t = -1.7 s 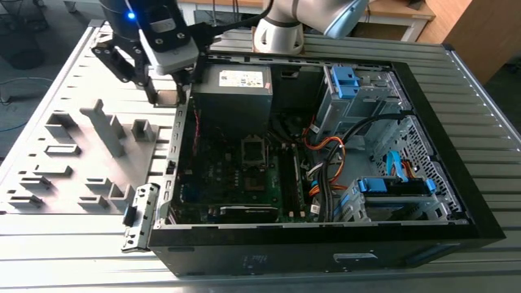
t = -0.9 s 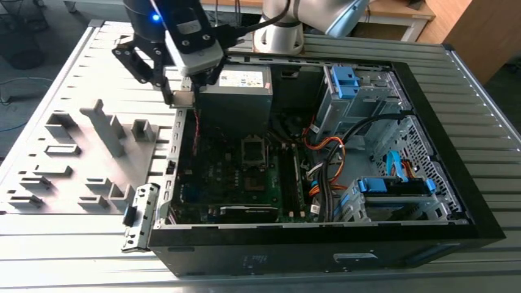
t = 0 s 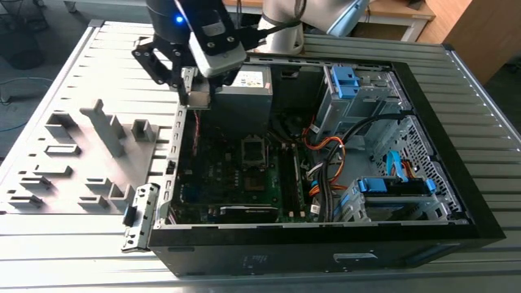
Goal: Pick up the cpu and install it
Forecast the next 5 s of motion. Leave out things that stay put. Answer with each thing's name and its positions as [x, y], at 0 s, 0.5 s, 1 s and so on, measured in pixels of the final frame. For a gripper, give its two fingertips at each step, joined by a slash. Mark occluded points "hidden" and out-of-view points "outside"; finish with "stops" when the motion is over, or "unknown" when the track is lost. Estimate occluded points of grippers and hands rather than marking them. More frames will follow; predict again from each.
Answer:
square silver CPU chip: [198, 100] [211, 101] [224, 102] [237, 102] [245, 103] [252, 103] [258, 104] [264, 104] [266, 106] [265, 109] [265, 115]
gripper: [217, 105]/[192, 105] [228, 105]/[203, 105] [239, 105]/[215, 105] [252, 106]/[227, 106] [263, 106]/[239, 106] [274, 106]/[250, 107] [279, 107]/[255, 107] [279, 107]/[255, 107] [279, 109]/[255, 109] [278, 112]/[255, 112] [278, 118]/[255, 118]

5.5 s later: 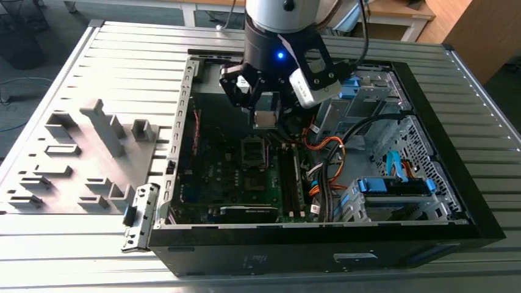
square silver CPU chip: [265, 120] [264, 123] [264, 127] [263, 129] [263, 131] [262, 133] [262, 134] [262, 135] stops
gripper: [277, 122]/[254, 123] [276, 127]/[254, 127] [275, 133]/[253, 133] [275, 135]/[253, 136] [275, 136]/[253, 136] [275, 136]/[253, 136] [275, 137]/[253, 137] stops

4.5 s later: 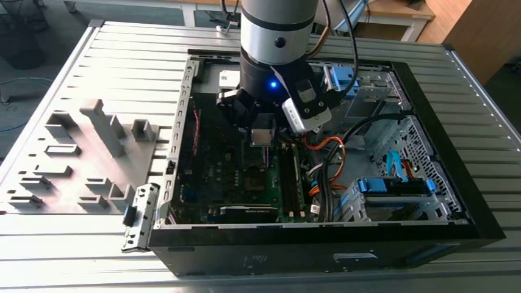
square silver CPU chip: [261, 138] [261, 139] [260, 140] [259, 141] [259, 142] [258, 144] [258, 146] [258, 148] [257, 154] [257, 157] [257, 159]
gripper: [274, 139]/[252, 140] [273, 140]/[251, 140] [272, 142]/[250, 142] [271, 142]/[250, 142] [271, 142]/[250, 143] [271, 145]/[250, 145] [271, 147]/[249, 148] [270, 151]/[249, 151] [270, 156]/[249, 156] [270, 160]/[249, 161] [270, 162]/[249, 163]

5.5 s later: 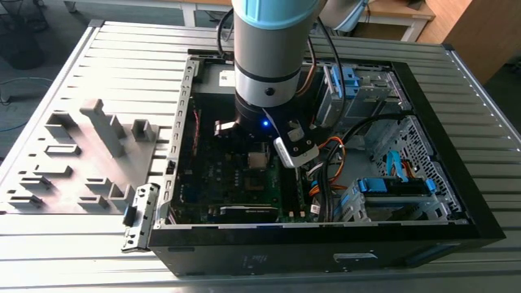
square silver CPU chip: [257, 160] [257, 161] [256, 162] [256, 164] [256, 166] [256, 168] [256, 170] [256, 170] [256, 171] stops
gripper: [270, 162]/[249, 163] [270, 162]/[249, 163] [269, 165]/[249, 165] [269, 167]/[249, 168] [268, 169]/[249, 170] [268, 171]/[248, 172] [268, 171]/[248, 172] [268, 172]/[248, 172] [268, 173]/[248, 173] stops

